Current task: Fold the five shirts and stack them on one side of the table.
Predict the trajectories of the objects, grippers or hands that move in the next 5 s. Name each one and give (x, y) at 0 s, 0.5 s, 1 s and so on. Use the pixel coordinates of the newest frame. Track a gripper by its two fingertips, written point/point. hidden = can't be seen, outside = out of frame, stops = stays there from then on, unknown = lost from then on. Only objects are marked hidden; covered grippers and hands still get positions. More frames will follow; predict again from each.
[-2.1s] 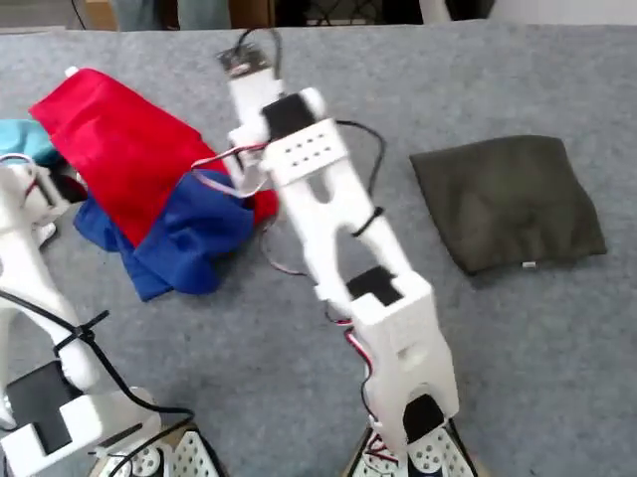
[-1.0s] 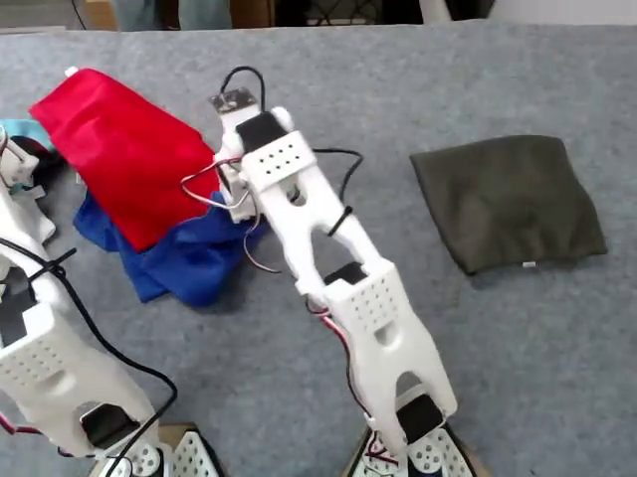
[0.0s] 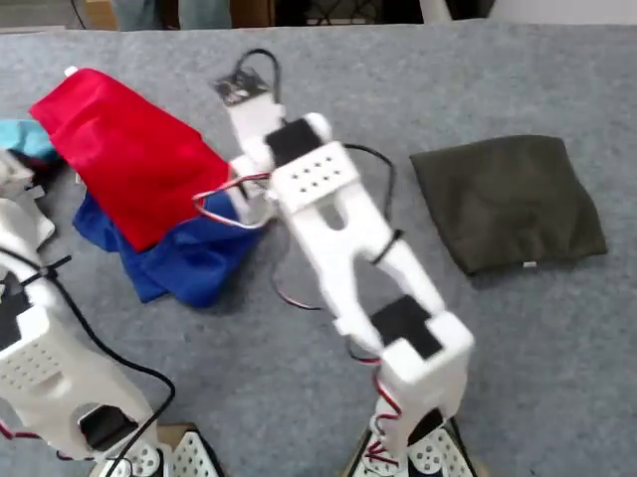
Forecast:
red shirt: (136, 158) (144, 158) (151, 158) (186, 165) (237, 178) (221, 179) (139, 178) (61, 186) (56, 189) stops
blue printed T-shirt: (173, 240) (190, 240) (207, 240) (251, 258) (303, 290) (304, 296) (295, 297) (282, 304) stops
left gripper: (47, 168)/(36, 181) (39, 178)/(29, 189) (31, 187)/(22, 196) (85, 178)/(57, 191) (195, 163)/(141, 182) (198, 157)/(164, 170) (95, 161)/(87, 165) (11, 195)/(6, 203) (7, 193)/(2, 204) outside outside
right gripper: (254, 214)/(279, 199) (276, 216)/(295, 206) (299, 219)/(312, 213) (353, 255)/(362, 251) (416, 316)/(424, 313) (420, 330)/(428, 327) (420, 330)/(428, 327) (412, 326)/(430, 319) (360, 316)/(391, 301) (257, 306)/(289, 283) (200, 293)/(223, 271)

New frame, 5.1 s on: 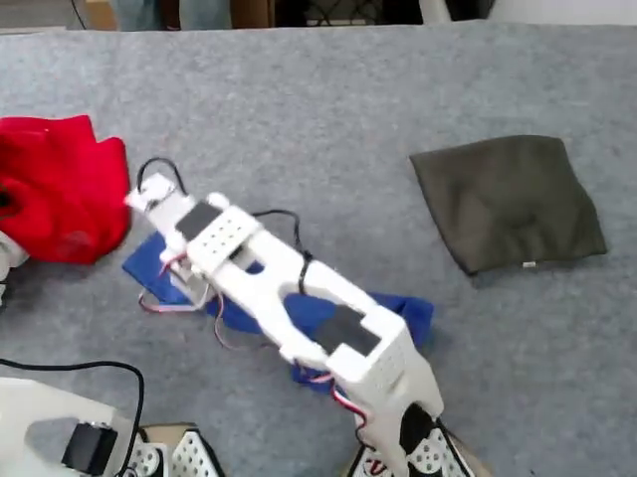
blue printed T-shirt: (281, 304) (253, 281) (80, 258) (159, 280) (205, 277) (217, 296) (226, 295) (235, 293) (243, 292) stops
left gripper: outside outside outside outside outside outside outside outside (274, 229)/(235, 237) (284, 240)/(249, 244) (260, 217)/(241, 221)
right gripper: (189, 290)/(210, 268) (156, 214)/(165, 206) (16, 189)/(26, 179) (189, 207)/(198, 201) (293, 253)/(303, 249) (327, 301)/(339, 296) (369, 295)/(392, 291) (410, 288)/(445, 286) (444, 284)/(488, 283) stops

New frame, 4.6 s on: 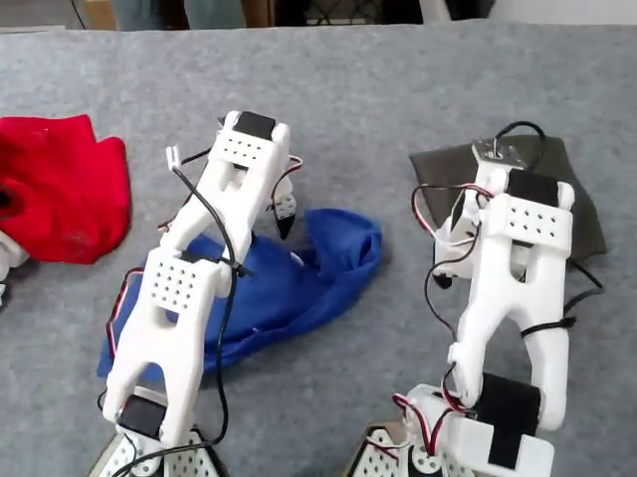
blue printed T-shirt: (243, 292) (241, 286) (225, 273) (204, 283) (211, 298) (226, 320) (228, 333) stops
left gripper: (284, 240)/(251, 244) (254, 212)/(239, 215) (155, 177)/(146, 179) (70, 206)/(62, 209) (83, 270)/(76, 273) (90, 299)/(83, 303) (67, 311)/(60, 315) (66, 318)/(59, 322) (72, 320)/(65, 324) stops
right gripper: (444, 288)/(488, 287) (444, 288)/(488, 287) (419, 258)/(462, 257) (350, 244)/(389, 235) (332, 266)/(353, 257) (357, 308)/(367, 303) (373, 300)/(388, 296) (325, 263)/(344, 254) (302, 256)/(347, 240) (302, 268)/(344, 248) (303, 269)/(345, 248)

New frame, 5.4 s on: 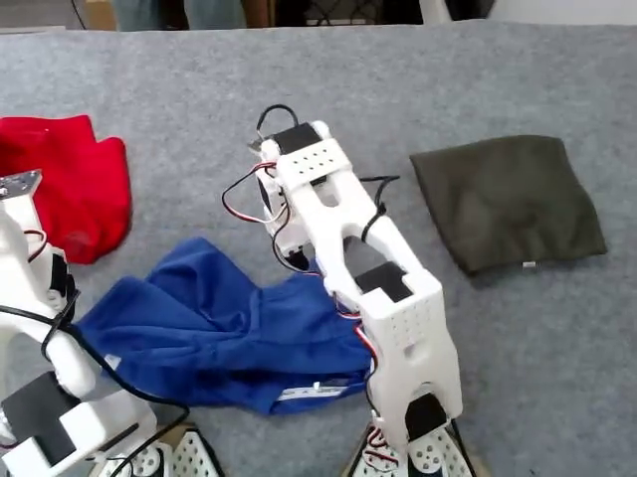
blue printed T-shirt: (229, 334) (229, 334) (228, 331) (211, 288) (256, 210) (309, 238) (308, 243) (356, 285) (315, 327) (240, 220) (250, 201)
left gripper: (72, 320)/(65, 324) (72, 320)/(65, 324) (72, 320)/(65, 324) (14, 225)/(6, 230) (8, 127)/(0, 131) outside (6, 269)/(0, 275) outside outside (10, 138)/(3, 141) (45, 110)/(36, 111)
right gripper: (305, 270)/(346, 248) (303, 272)/(336, 258) (295, 259)/(304, 254) (304, 159)/(314, 154) (443, 51)/(461, 47) (501, 38)/(526, 35) (511, 44)/(534, 41) (608, 155)/(626, 146) (534, 181)/(546, 175) (378, 10)/(397, 10) (353, 1)/(371, 0)

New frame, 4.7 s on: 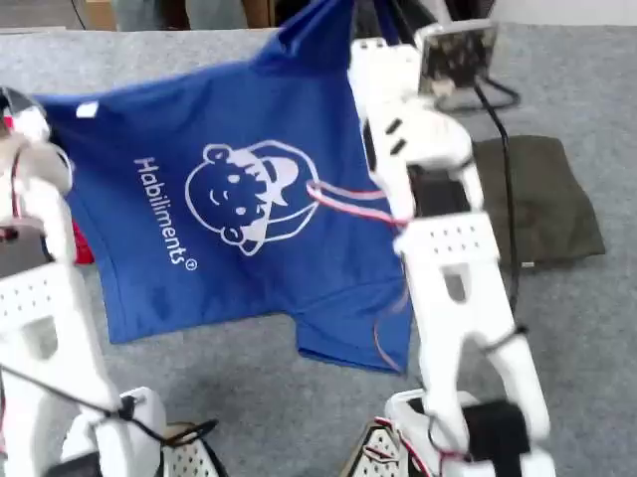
blue printed T-shirt: (245, 195) (254, 205) (269, 233) (276, 249) (273, 258) (273, 261) (269, 262) stops
left gripper: (15, 93)/(6, 93) (66, 121)/(57, 123) (119, 204)/(110, 206) (147, 275)/(138, 278) (138, 292)/(129, 295) (137, 305)/(128, 308) (127, 312)/(118, 315) (105, 292)/(75, 300) (117, 228)/(83, 240) (128, 219)/(104, 229) (131, 221)/(117, 228)
right gripper: (362, 0)/(383, 0) (347, 2)/(362, 0) (354, 126)/(364, 121) (383, 225)/(392, 219) (385, 291)/(394, 284) (384, 325)/(393, 318) (379, 331)/(388, 324) (396, 329)/(433, 267) (402, 280)/(442, 227) (392, 232)/(427, 205) (382, 195)/(412, 189)

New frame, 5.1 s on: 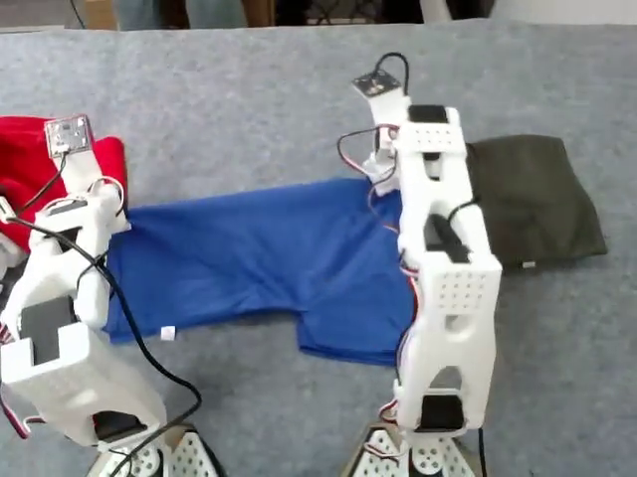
red shirt: (56, 189) (56, 189) (56, 189) (13, 182) (7, 179) stops
left gripper: (127, 217)/(115, 225) (118, 204)/(102, 212) (95, 174)/(67, 182) outside outside (80, 162)/(38, 181) (104, 201)/(83, 211) (144, 231)/(131, 237) (129, 243)/(121, 248) stops
right gripper: (382, 195)/(411, 189) (381, 171)/(415, 166) (359, 168)/(396, 159) (353, 169)/(390, 159) (355, 168)/(393, 159) (370, 171)/(406, 164) (388, 176)/(421, 171) (398, 201)/(425, 196) (398, 252)/(427, 244) (369, 345)/(394, 321) (354, 376)/(379, 348)

